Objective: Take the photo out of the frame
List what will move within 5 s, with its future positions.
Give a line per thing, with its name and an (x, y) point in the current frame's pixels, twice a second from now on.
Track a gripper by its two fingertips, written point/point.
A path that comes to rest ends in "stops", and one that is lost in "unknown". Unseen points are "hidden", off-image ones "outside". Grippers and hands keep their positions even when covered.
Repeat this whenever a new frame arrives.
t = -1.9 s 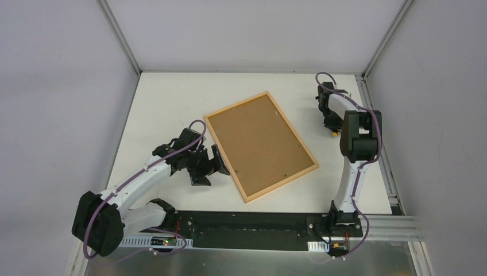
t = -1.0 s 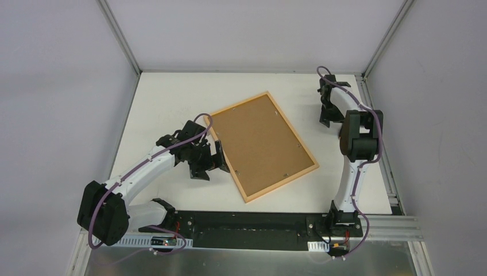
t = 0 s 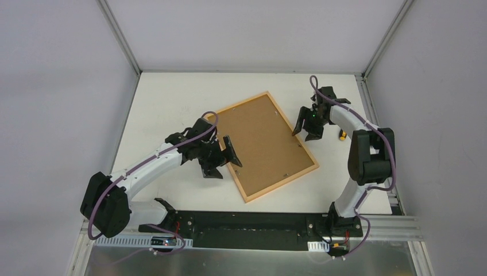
orange wooden picture frame: (261, 146) (261, 146) (261, 146) (261, 146) (248, 144) (243, 144) (243, 144) (243, 144) (243, 144) (244, 139) (243, 136)
brown backing board: (261, 146) (261, 146) (261, 146) (261, 146) (248, 144) (243, 144) (243, 144) (243, 144) (243, 144) (244, 139) (243, 136)
robot's left gripper: (223, 175)/(241, 164) (238, 162)/(255, 149) (237, 166)/(254, 153) (236, 167)/(252, 154) (242, 168)/(260, 161) (267, 173)/(280, 172) (278, 177)/(287, 177) (279, 176)/(285, 176) (281, 174)/(284, 174) (277, 172)/(278, 173) (270, 168)/(271, 169)
robot's right gripper: (294, 134)/(305, 139) (295, 137)/(305, 140) (295, 136)/(302, 138) (297, 138)/(301, 139) (287, 149)/(290, 150) (320, 147)/(329, 158) (323, 168)/(332, 179) (323, 171)/(332, 182) (322, 173)/(331, 184) (309, 168)/(322, 183) (286, 139)/(295, 156)

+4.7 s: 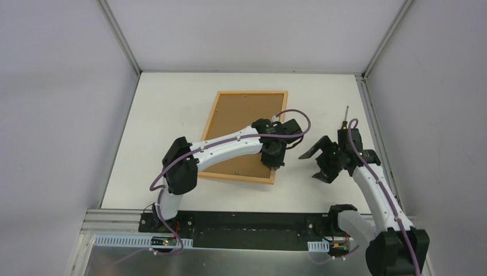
orange wooden picture frame: (244, 136) (243, 136) (251, 131) (258, 126) (293, 129) (301, 131) (288, 131) (274, 128) (262, 123) stops
landscape photo: hidden hidden hidden hidden hidden hidden hidden (274, 129) (262, 123) stops
brown backing board: (244, 136) (243, 136) (251, 131) (258, 126) (292, 130) (300, 133) (288, 133) hidden hidden hidden hidden
robot's left gripper: (274, 168)/(274, 168) (269, 169)/(270, 169) (265, 164)/(266, 165) (247, 145)/(269, 149) (206, 146)/(228, 146) (217, 131)/(237, 117) (243, 97)/(256, 78) (165, 121)/(184, 104) (136, 149)/(159, 135) (139, 163)/(163, 151) (195, 168)/(213, 157)
robot's right gripper: (300, 158)/(313, 175) (273, 133)/(281, 147) (264, 140)/(266, 142) (274, 129)/(277, 131) (315, 126)/(320, 127) (302, 119)/(307, 119) (285, 121)/(290, 120) (258, 118)/(262, 116) (234, 125)/(238, 123) (214, 134)/(230, 124) (248, 127)/(271, 125)

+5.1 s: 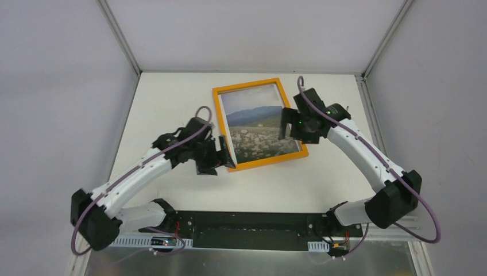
orange wooden picture frame: (259, 124) (259, 124) (257, 120) (255, 114) (256, 110) (256, 108) (254, 108) (254, 108) (253, 108) (256, 103) (258, 101)
landscape photo: (259, 124) (259, 124) (257, 121) (255, 116) (256, 113) stops
robot's left gripper: (218, 172)/(235, 166) (250, 183)/(258, 182) (239, 168)/(245, 166) (230, 157)/(235, 155) (224, 149)/(230, 147) (217, 156)/(233, 150) (210, 122)/(227, 114) (207, 127)/(221, 121) (215, 128)/(225, 123) (218, 121)/(222, 119) (219, 116)/(223, 115)
robot's right gripper: (279, 138)/(301, 142) (287, 177)/(298, 181) (277, 168)/(285, 170) (269, 156)/(278, 159) (265, 151)/(275, 153) (268, 153)/(285, 157) (286, 126)/(301, 135) (283, 127)/(293, 133) (284, 125)/(290, 129) (287, 122)/(292, 124) (289, 118)/(294, 120)

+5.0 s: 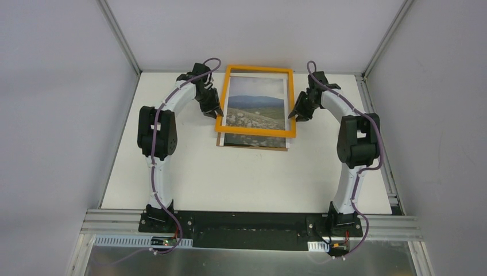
orange wooden picture frame: (258, 101) (258, 97) (247, 95) (243, 93) (229, 91) (202, 103) (177, 125) (168, 139) (164, 149) stops
robot's left gripper: (219, 116)/(223, 114) (218, 109)/(222, 107) (204, 97)/(208, 96) (202, 98)/(207, 97) (184, 90)/(188, 89) (159, 115)/(164, 114) (139, 148)/(144, 147) (141, 166)/(161, 154) (157, 159)/(175, 147) (163, 155)/(181, 144) (189, 143)/(208, 134)
robot's right gripper: (290, 117)/(294, 120) (290, 113)/(295, 115) (280, 110)/(285, 111) (281, 107)/(285, 108) (268, 97)/(272, 97) (242, 100)/(246, 99) (216, 115)/(220, 114) (203, 140)/(207, 139) (208, 159)/(212, 157) (203, 161)/(212, 159) (241, 135)/(253, 139)

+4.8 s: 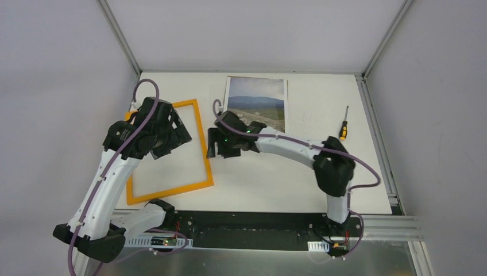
robot's left gripper: (170, 149)/(189, 138) (209, 135)/(226, 128) (207, 117)/(225, 111) (211, 116)/(228, 110) (215, 112)/(232, 106) (217, 111)/(234, 103) (218, 111)/(234, 103) (220, 109)/(236, 102) (220, 108)/(236, 100) (225, 109)/(232, 107) (226, 114)/(228, 113)
robot's right gripper: (208, 156)/(224, 155) (275, 122)/(283, 129) (287, 127)/(295, 136) (287, 132)/(292, 139) (286, 135)/(289, 140) (287, 135)/(288, 137) (286, 128)/(286, 129) (284, 129)/(286, 133) (285, 130)/(288, 136) (288, 132)/(290, 136) (290, 129)/(292, 131)

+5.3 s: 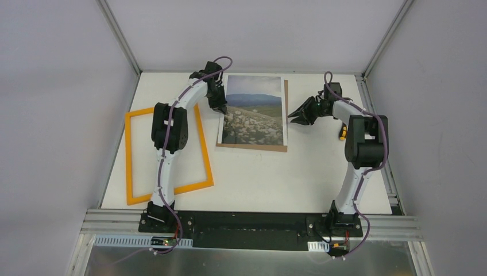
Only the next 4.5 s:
robot's right gripper: (289, 117)/(291, 120) (288, 125)/(291, 131) (286, 132)/(291, 141) (286, 125)/(290, 135) (283, 143)/(289, 152) (282, 144)/(287, 154) (281, 142)/(284, 148) (281, 130)/(282, 136) (283, 118)/(283, 122) (290, 109)/(288, 114)

